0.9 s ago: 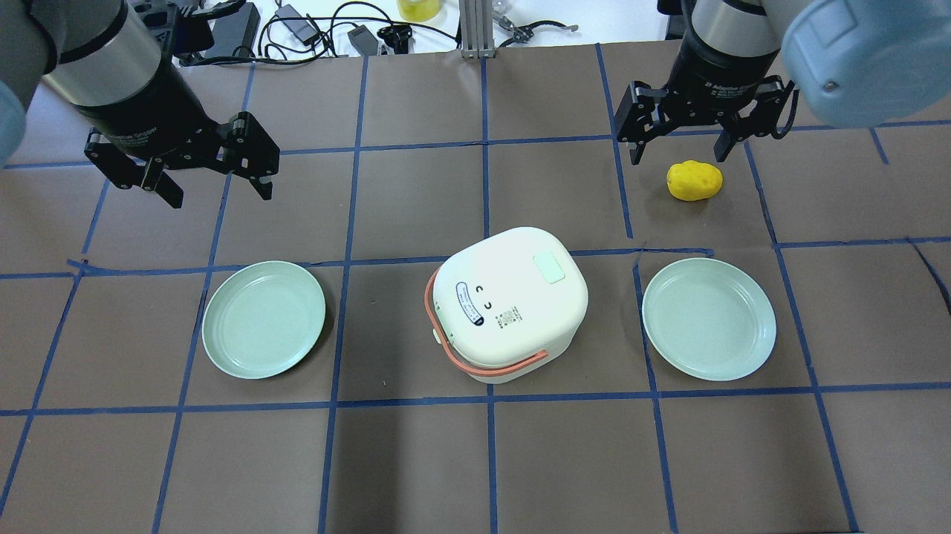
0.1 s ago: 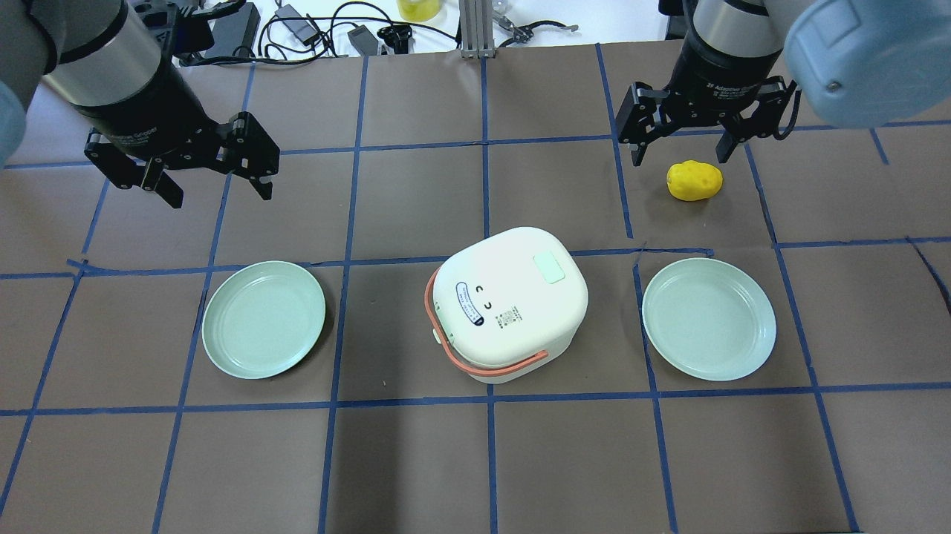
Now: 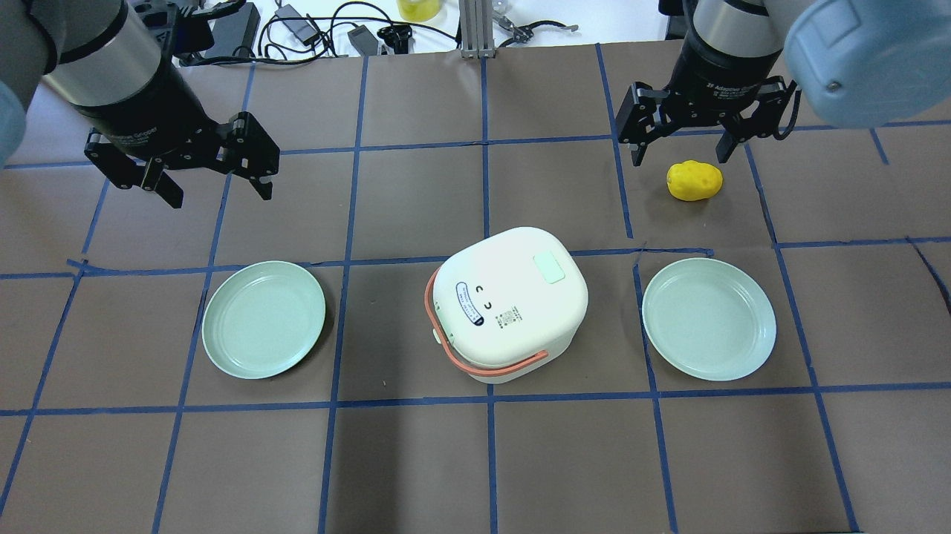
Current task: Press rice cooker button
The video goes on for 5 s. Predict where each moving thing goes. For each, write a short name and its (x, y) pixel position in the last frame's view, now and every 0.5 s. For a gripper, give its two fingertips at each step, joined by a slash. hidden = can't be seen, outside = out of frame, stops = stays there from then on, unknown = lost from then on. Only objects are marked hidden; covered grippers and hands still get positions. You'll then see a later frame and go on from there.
robot's right gripper: (639, 159)/(717, 156) (638, 158)/(716, 156) (638, 160)/(716, 157) (639, 156)/(717, 154) (642, 160)/(682, 160) (644, 182)/(644, 182) (589, 211)/(589, 211) (560, 231)/(560, 231) (558, 249)/(558, 249) (553, 255)/(553, 255) (554, 264)/(554, 264)

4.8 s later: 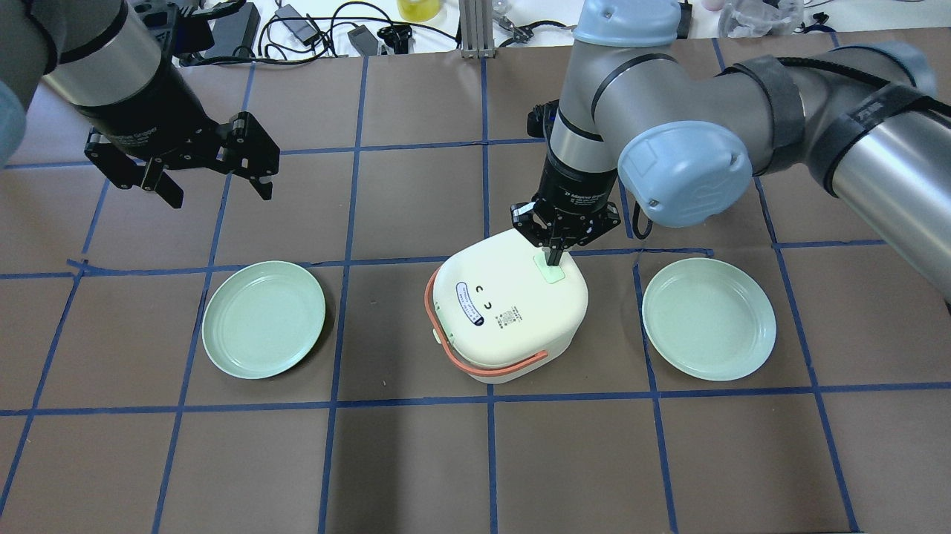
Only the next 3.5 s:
white rice cooker lid: (510, 295) (509, 290) (507, 285) (488, 283) (450, 286) stops
robot's right gripper: (553, 258)/(553, 258) (554, 267)/(554, 267) (548, 239)/(549, 239) (534, 178)/(567, 183) (572, 121)/(655, 128) (660, 116)/(741, 111) (689, 130)/(772, 124) (689, 137)/(774, 130)

